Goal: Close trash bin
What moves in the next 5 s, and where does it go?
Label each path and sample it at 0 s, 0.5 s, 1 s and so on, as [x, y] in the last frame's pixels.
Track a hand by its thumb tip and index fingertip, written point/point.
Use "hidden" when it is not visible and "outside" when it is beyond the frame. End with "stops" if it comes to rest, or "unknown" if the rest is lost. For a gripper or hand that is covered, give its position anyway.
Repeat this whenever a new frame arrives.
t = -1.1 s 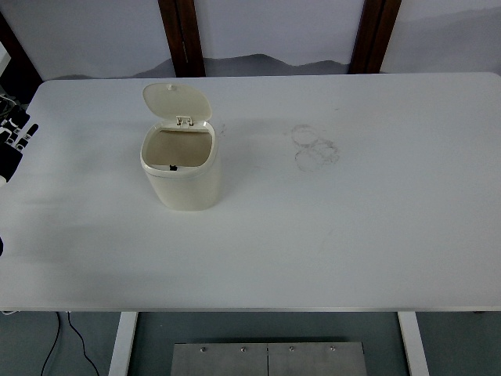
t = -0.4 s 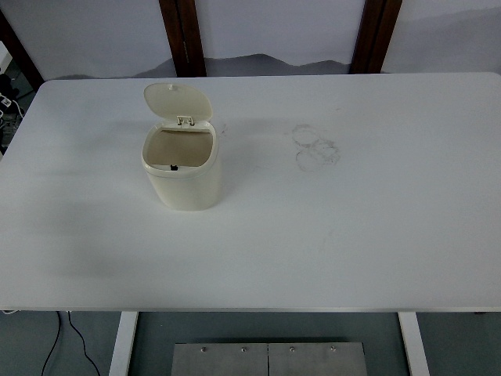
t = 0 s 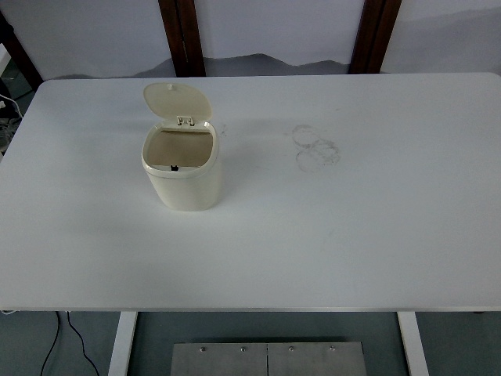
cream trash bin lid: [178, 103] [178, 103] [178, 103] [177, 105] [176, 122] [177, 139] [178, 145] stops
black and white robot hand: outside [94, 22]/[87, 2] [155, 63]/[147, 39] [182, 114]/[176, 81] [189, 149]/[187, 116] [187, 172]/[187, 141] [184, 180]/[182, 149] [183, 155]/[180, 127] [170, 81]/[170, 61] [121, 65]/[121, 51] [71, 100]/[67, 85]

